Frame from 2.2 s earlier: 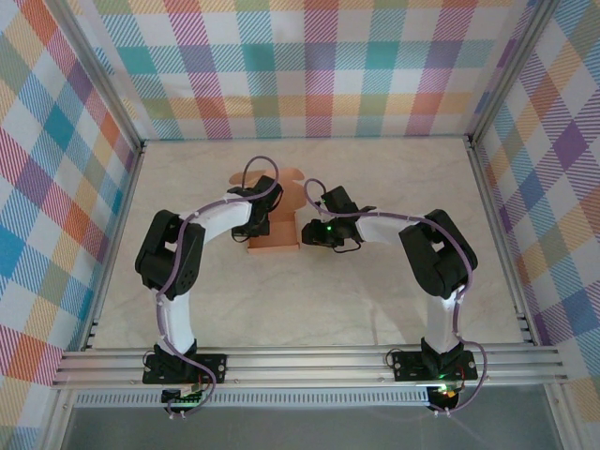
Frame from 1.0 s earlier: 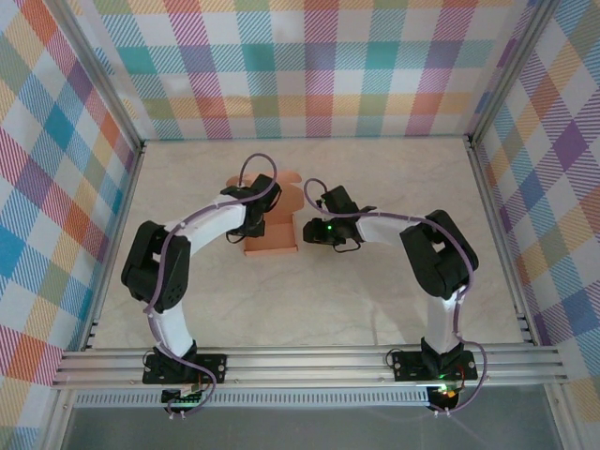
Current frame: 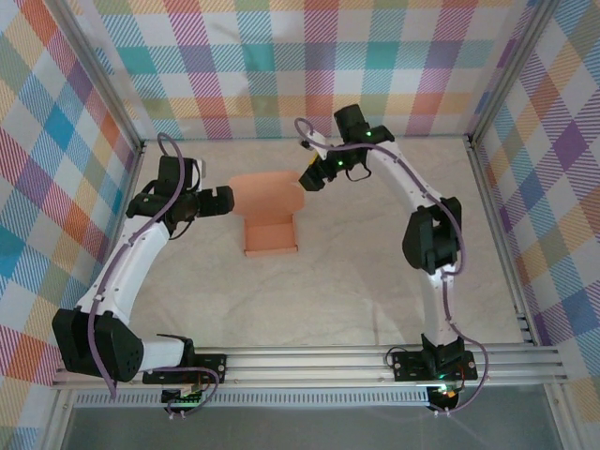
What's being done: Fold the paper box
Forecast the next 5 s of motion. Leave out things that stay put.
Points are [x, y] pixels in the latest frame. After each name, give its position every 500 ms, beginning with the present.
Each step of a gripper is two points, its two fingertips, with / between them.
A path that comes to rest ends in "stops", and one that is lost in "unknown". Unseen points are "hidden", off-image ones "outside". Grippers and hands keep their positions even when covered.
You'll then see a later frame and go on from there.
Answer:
salmon-pink paper box: [268, 211] [268, 211] [268, 211] [273, 215] [279, 220] [282, 225] [285, 230] [286, 233] [286, 232] [287, 228] [288, 219]
robot's left gripper: [192, 202]/[225, 198] [193, 206]/[226, 203] [192, 207]/[226, 205] [194, 209]/[227, 207] [207, 209]/[235, 210] [237, 203]/[256, 213] [249, 200]/[261, 212] [244, 204]/[253, 213] [248, 214]/[252, 218] [252, 214]/[252, 214] [257, 206]/[257, 206]
robot's right gripper: [300, 183]/[310, 167] [300, 191]/[304, 179] [294, 195]/[296, 186] [297, 194]/[297, 194] [307, 197]/[307, 197] [311, 204]/[311, 204] [312, 210]/[312, 210] [314, 212]/[314, 211] [314, 212]/[314, 212] [313, 209]/[313, 209] [313, 196]/[313, 196]

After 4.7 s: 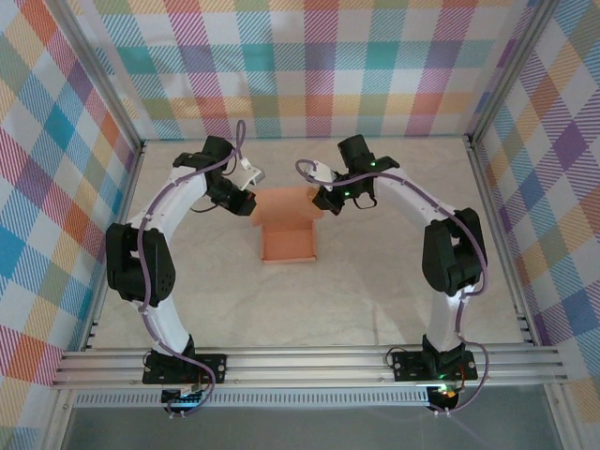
salmon-pink paper box: [288, 222] [289, 217] [295, 213] [300, 213] [299, 218] [298, 223] [298, 228] stops
robot's left gripper: [254, 211]/[254, 211] [260, 205]/[260, 205] [266, 200]/[266, 200] [273, 203]/[273, 203] [275, 208]/[275, 208] [271, 214]/[271, 214] [270, 221]/[270, 221] [271, 227]/[271, 227] [272, 236]/[272, 236] stops
robot's right gripper: [312, 203]/[312, 202] [313, 197]/[313, 197] [316, 191]/[316, 191] [321, 193]/[322, 193] [323, 199]/[323, 199] [319, 204]/[320, 204] [318, 210]/[319, 210] [320, 220]/[320, 220] [310, 231]/[325, 227] [309, 233]/[340, 219] [321, 195]/[352, 191]

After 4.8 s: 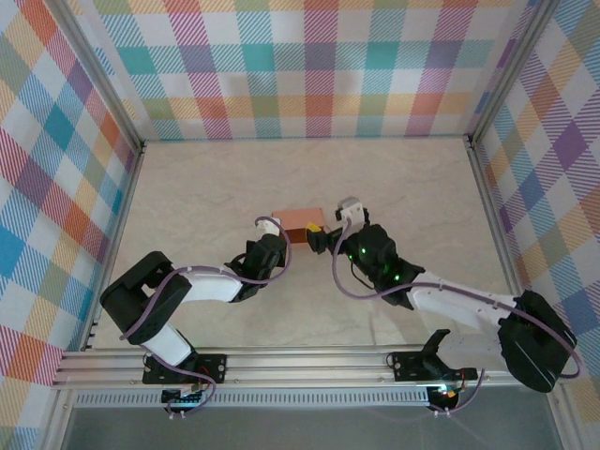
salmon-pink paper box: [299, 227] [299, 228] [299, 229] [299, 230] [299, 232] [301, 232] [299, 229] [297, 226] [297, 224] [301, 218] [309, 212]
robot's left gripper: [273, 236]/[273, 236] [264, 237]/[283, 240] [249, 248]/[282, 257] [239, 229]/[265, 225] [266, 235]/[280, 231] [272, 236]/[277, 234] [272, 234]/[275, 233] [269, 234]/[271, 233] [267, 235]/[271, 232] [253, 229]/[267, 226] [279, 226]/[299, 245]
robot's right gripper: [312, 223]/[343, 209] [322, 203]/[352, 205] [318, 216]/[347, 219] [319, 227]/[348, 229] [321, 232]/[348, 233] [316, 229]/[342, 231] [316, 220]/[336, 228] [312, 221]/[327, 232] [313, 216]/[320, 224] [318, 215]/[324, 222] [330, 207]/[335, 214]

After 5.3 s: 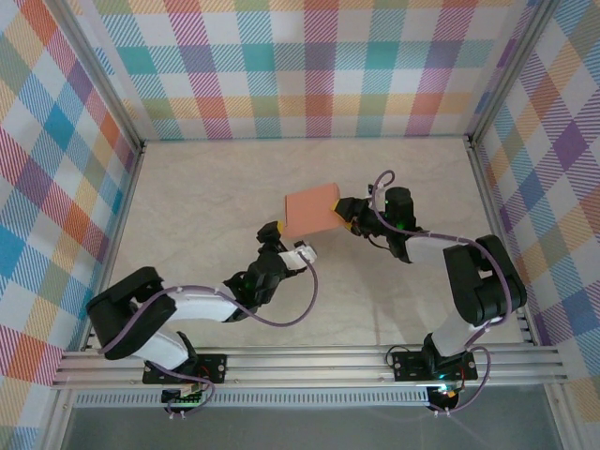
salmon-pink paper box: [313, 211] [314, 211] [314, 211] [313, 216] [307, 225] [303, 230] [303, 231] [301, 236] [301, 237] [299, 234] [297, 230]
robot's left gripper: [282, 224]/[299, 248] [289, 221]/[296, 232] [290, 224]/[293, 228] [288, 226]/[290, 229] [285, 231]/[287, 233] [284, 231]/[294, 247] [273, 227]/[297, 255] [240, 218]/[272, 223] [260, 234]/[276, 227] [266, 237]/[274, 233] [262, 237]/[268, 233]
robot's right gripper: [333, 207]/[337, 215] [332, 209]/[336, 217] [333, 210]/[336, 219] [332, 210]/[337, 220] [334, 206]/[341, 223] [335, 209]/[345, 228] [328, 204]/[343, 221] [325, 230]/[340, 236] [323, 232]/[338, 238] [319, 226]/[336, 235] [312, 219]/[321, 230]

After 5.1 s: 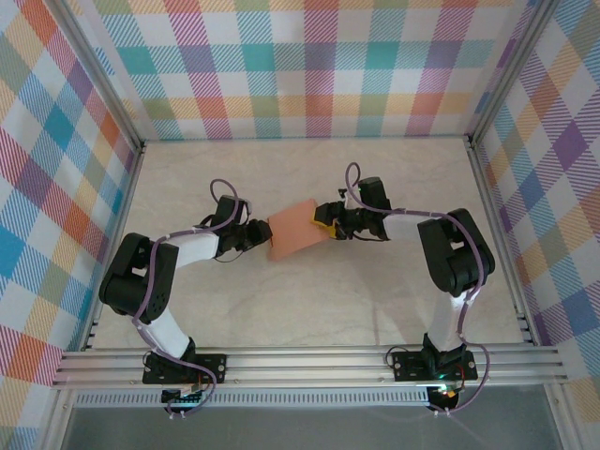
salmon-pink paper box: [297, 230] [301, 226] [315, 215] [314, 216] [313, 215] [312, 212] [313, 219] [316, 238] [310, 251] [309, 256] [309, 259]
robot's left gripper: [262, 237]/[269, 233] [248, 237]/[273, 229] [269, 230]/[294, 256] [280, 222]/[295, 246] [281, 211]/[290, 226] [282, 214]/[287, 224] [284, 220]/[289, 231] [289, 244]/[293, 256] [282, 253]/[287, 265] [279, 265]/[283, 276] [279, 265]/[283, 276]
robot's right gripper: [311, 219]/[319, 228] [317, 218]/[322, 225] [333, 210]/[337, 218] [334, 211]/[336, 220] [335, 209]/[337, 218] [334, 209]/[336, 218] [335, 205]/[342, 225] [362, 207]/[381, 214] [354, 238]/[373, 221] [342, 243]/[350, 232] [337, 242]/[340, 237]

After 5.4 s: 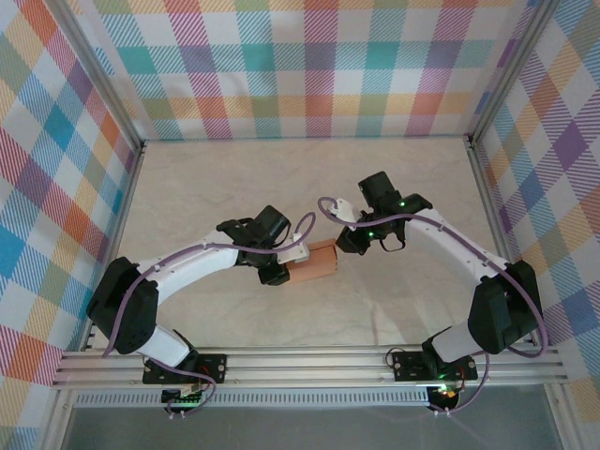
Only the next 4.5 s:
robot's left gripper: [280, 264]/[284, 276] [280, 264]/[284, 276] [283, 261]/[288, 272] [285, 260]/[290, 270] [285, 260]/[290, 270] [284, 257]/[292, 271] [270, 240]/[294, 265] [273, 247]/[284, 254] [281, 250]/[285, 253] [278, 250]/[283, 254]

